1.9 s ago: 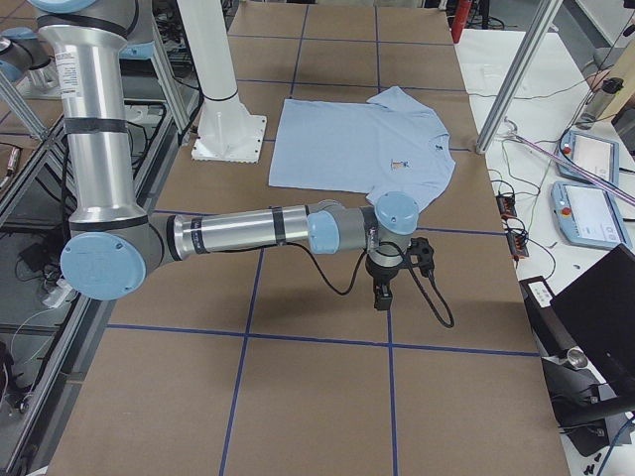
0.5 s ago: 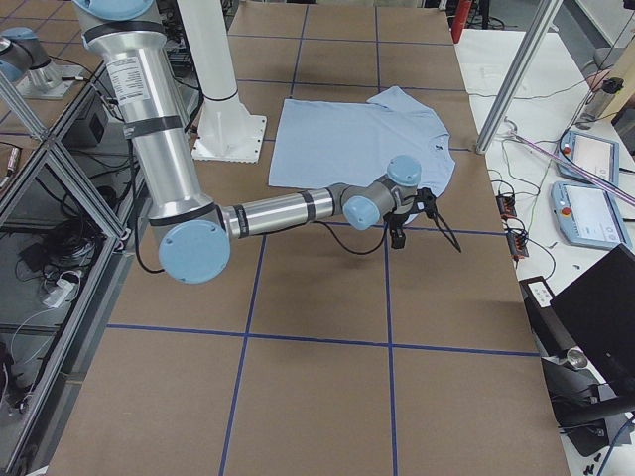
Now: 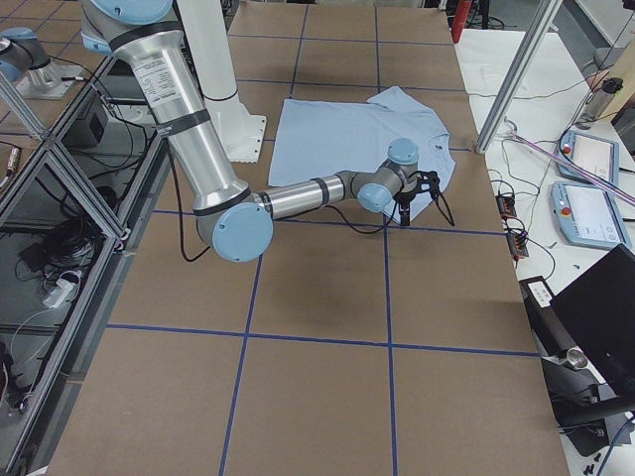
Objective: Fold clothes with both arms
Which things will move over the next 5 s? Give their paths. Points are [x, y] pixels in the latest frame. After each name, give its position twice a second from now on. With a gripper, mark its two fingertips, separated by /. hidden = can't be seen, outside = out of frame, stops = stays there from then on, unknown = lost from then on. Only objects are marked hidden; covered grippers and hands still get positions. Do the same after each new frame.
robot's left gripper: outside/[354, 2] outside/[354, 3] outside/[354, 3] outside/[354, 3] outside/[354, 3] [363, 1]/[359, 6] [376, 31]/[376, 36] [390, 63]/[393, 70] [395, 79]/[397, 86] [390, 87]/[392, 92] [393, 90]/[393, 90]
robot's right gripper: [408, 202]/[409, 224] [409, 213]/[409, 229] [406, 221]/[406, 224] [400, 194]/[400, 194] [408, 166]/[408, 166] [407, 148]/[405, 156] [392, 122]/[389, 143] [375, 120]/[372, 143] [374, 125]/[370, 148] stops

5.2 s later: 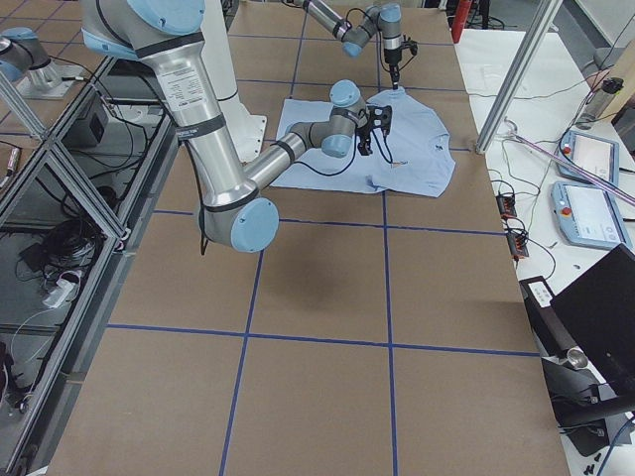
robot's left gripper: [396, 90]/[397, 90] [397, 101]/[397, 101] [400, 111]/[400, 111] [394, 112]/[396, 114] [376, 91]/[381, 93] [362, 85]/[367, 86] stops
robot's right gripper: [373, 130]/[370, 153] [373, 131]/[370, 154] [373, 133]/[370, 155] [374, 133]/[371, 155] [359, 142]/[353, 162] [308, 152]/[297, 168] [287, 169]/[273, 183] [277, 171]/[263, 183] [275, 174]/[263, 185] [275, 176]/[264, 186] [273, 179]/[267, 185]

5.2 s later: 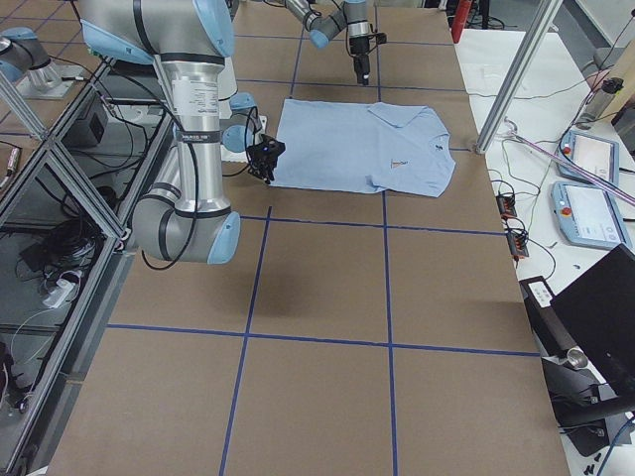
light blue T-shirt: [362, 148] [362, 148] [362, 148] [362, 148] [362, 148] [362, 148] [359, 146] [355, 143] [363, 144] [374, 146] [384, 148]
robot's left gripper: [361, 86]/[366, 87] [356, 89]/[361, 91] [319, 98]/[325, 101] [291, 95]/[296, 103] [287, 99]/[292, 107] [286, 102]/[289, 107] [286, 103]/[286, 103] [277, 94]/[277, 94] [284, 83]/[284, 83] [332, 82]/[332, 82] [369, 83]/[369, 83]
robot's right gripper: [272, 181]/[269, 184] [272, 181]/[272, 181] [272, 179]/[272, 179] [272, 178]/[272, 178] [273, 177]/[273, 177] [273, 176]/[273, 177] [274, 175]/[274, 176] [270, 169]/[270, 169] [282, 159]/[282, 159] [339, 157]/[338, 157] [389, 165]/[389, 165]

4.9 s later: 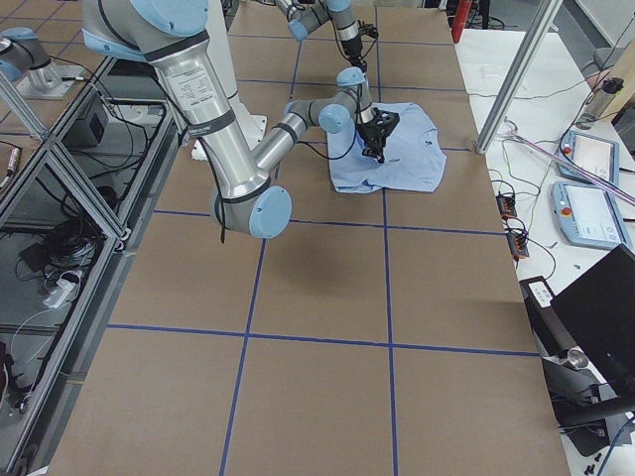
light blue T-shirt: [383, 148] [387, 147] [392, 146] stops
robot's left gripper: [365, 82]/[365, 83] [392, 88]/[392, 88] [400, 90]/[400, 90] [403, 93]/[404, 93] stops
robot's right gripper: [383, 163]/[383, 163] [415, 175]/[415, 176] [424, 178]/[424, 178] [427, 179]/[427, 179] [430, 181]/[430, 182] [431, 180]/[430, 183] [430, 173]/[426, 181] [386, 176]/[380, 187] [369, 179]/[361, 191] [364, 184]/[357, 194] [358, 186]/[358, 187]

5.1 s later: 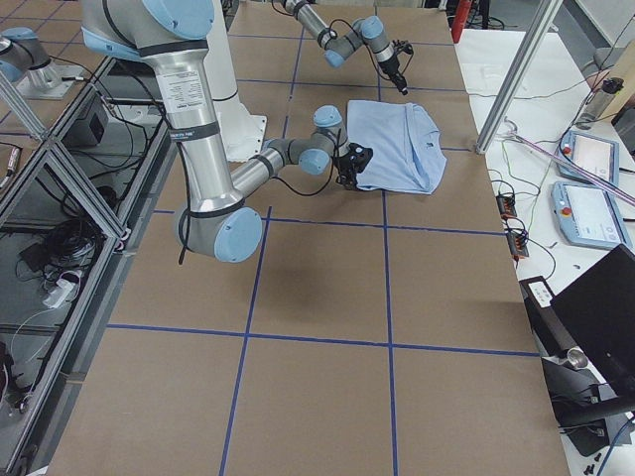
light blue T-shirt: [395, 148] [358, 158] [323, 167] [316, 169] [308, 170] [308, 171] [308, 171] [308, 171] [310, 167] [320, 159] [347, 148]
robot's left gripper: [402, 92]/[406, 95] [391, 91]/[395, 93] [374, 91]/[378, 93] [363, 93]/[368, 95] [334, 105]/[339, 108] [321, 114]/[325, 118] [319, 116]/[323, 120] [319, 118]/[320, 120] [332, 110]/[332, 111] [373, 101]/[373, 101] [414, 105]/[414, 105]
robot's right gripper: [356, 185]/[355, 185] [306, 170]/[306, 171] [251, 167]/[251, 167] [232, 167]/[229, 174] [279, 160]/[267, 179] [302, 160]/[291, 180] [303, 160]/[292, 180] [303, 161]/[292, 180] [304, 160]/[293, 180] [310, 149]/[299, 169] [314, 138]/[303, 159]

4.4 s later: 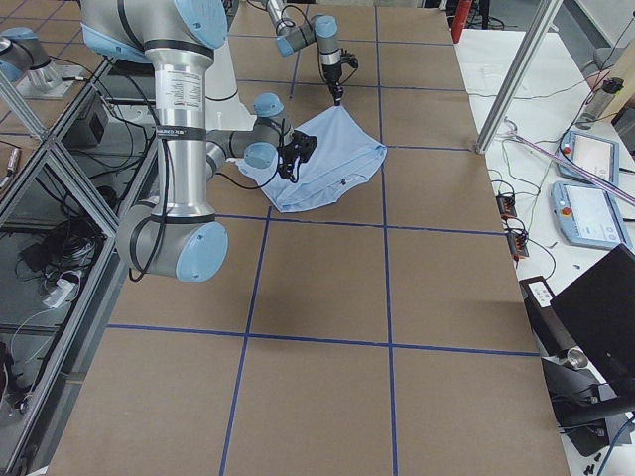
light blue T-shirt: [314, 162] [341, 150] [366, 140] stops
robot's left gripper: [363, 100]/[363, 100] [407, 105]/[407, 105] [419, 103]/[420, 104] [405, 95]/[408, 97] [400, 96]/[403, 98] [397, 98]/[401, 100] [395, 101]/[398, 102] stops
robot's right gripper: [308, 153]/[297, 173] [313, 140]/[302, 161] [320, 133]/[309, 154] [325, 135]/[321, 154] [324, 143]/[326, 152] [323, 144]/[326, 150] [318, 141]/[322, 147] [316, 143]/[320, 148] [315, 146]/[315, 146] [316, 147]/[316, 147] [317, 158]/[317, 158]

